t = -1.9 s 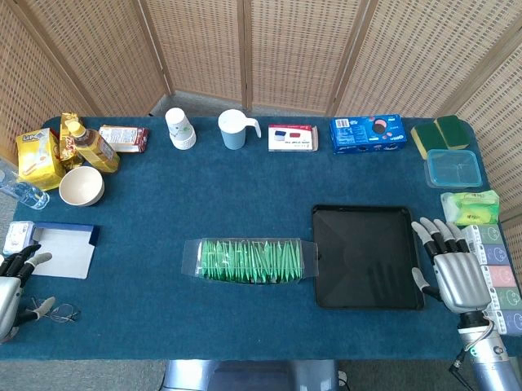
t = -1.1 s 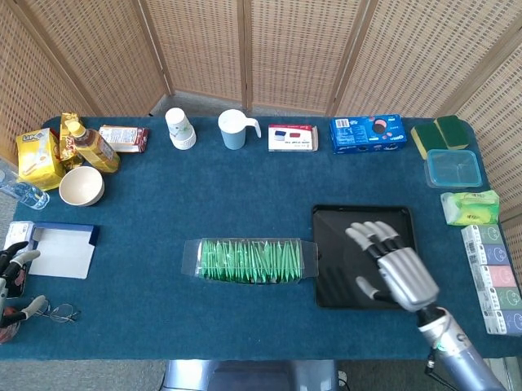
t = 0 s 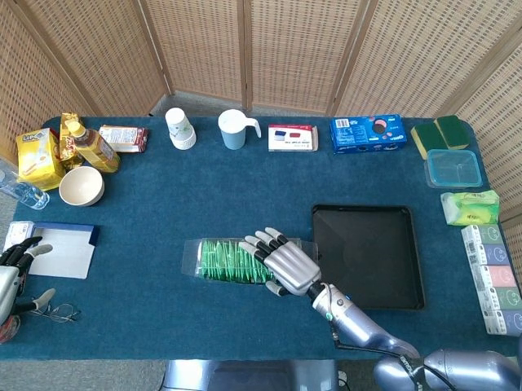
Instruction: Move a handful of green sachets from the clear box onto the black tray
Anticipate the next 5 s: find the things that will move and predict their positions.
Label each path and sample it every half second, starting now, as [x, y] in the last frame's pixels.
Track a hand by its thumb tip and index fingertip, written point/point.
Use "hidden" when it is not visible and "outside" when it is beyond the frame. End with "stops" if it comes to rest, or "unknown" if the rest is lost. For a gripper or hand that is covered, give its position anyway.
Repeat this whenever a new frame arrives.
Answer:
clear plastic sachet box: [250, 261] [250, 261] [250, 261] [251, 260] [256, 253] [258, 249] stops
left robot hand: [54, 291]/[51, 248] [55, 289]/[53, 246] [55, 288]/[51, 244] [55, 287]/[52, 244] [53, 287]/[51, 244] [51, 288]/[48, 245] [48, 291]/[44, 247] [45, 290]/[41, 246] [45, 289]/[41, 245] [47, 290]/[44, 246] [47, 290]/[45, 246]
right robot hand: [268, 283]/[241, 244] [262, 268]/[237, 231] [262, 251]/[247, 235] [264, 236]/[257, 232] [267, 223]/[259, 219] [269, 219]/[254, 200] [272, 221]/[253, 191] [270, 255]/[242, 227] [268, 274]/[237, 251] [264, 269]/[244, 254] [259, 268]/[242, 259]

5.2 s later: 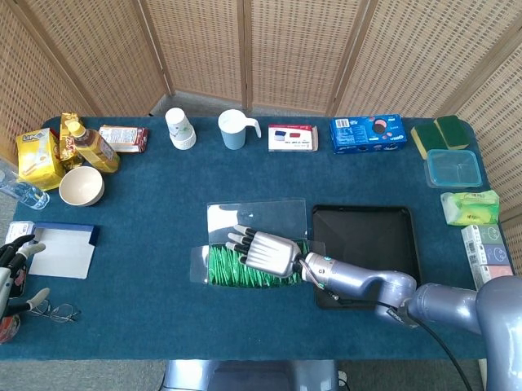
handful of green sachets: [252, 266] [251, 266] [249, 266] [247, 267] [247, 267] [251, 257] [271, 240] [303, 221] [344, 225] [359, 233] [356, 240]
left robot hand: [47, 290]/[45, 246] [46, 289]/[43, 245] [45, 289]/[41, 245] [44, 289]/[40, 244] [44, 289]/[39, 243] [45, 288]/[40, 242] [49, 286]/[44, 240] [54, 284]/[49, 237] [58, 284]/[54, 236] [56, 285]/[52, 238] [53, 286]/[47, 238]
right robot hand: [257, 269]/[241, 261] [255, 267]/[238, 258] [253, 268]/[236, 257] [251, 268]/[235, 259] [249, 264]/[236, 257] [256, 252]/[245, 244] [285, 237]/[273, 226] [326, 226]/[312, 208] [366, 232]/[353, 213] [375, 239]/[359, 213] [377, 242]/[358, 194]

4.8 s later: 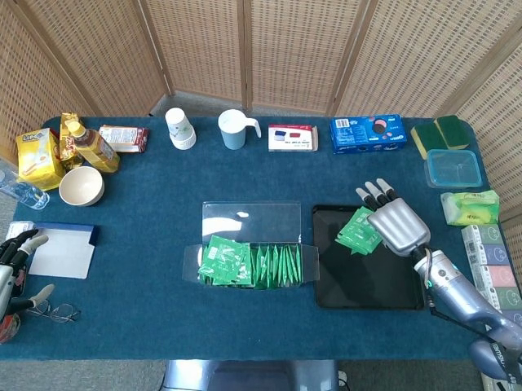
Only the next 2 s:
handful of green sachets: [361, 231] [345, 257] stops
left robot hand: [53, 286]/[47, 238] [54, 287]/[47, 238] [48, 288]/[42, 239] [42, 303]/[34, 256] [46, 310]/[38, 263]
right robot hand: [378, 240]/[359, 194] [373, 247]/[356, 193] [375, 241]/[365, 185] [392, 259]/[403, 201] [401, 273]/[420, 215]

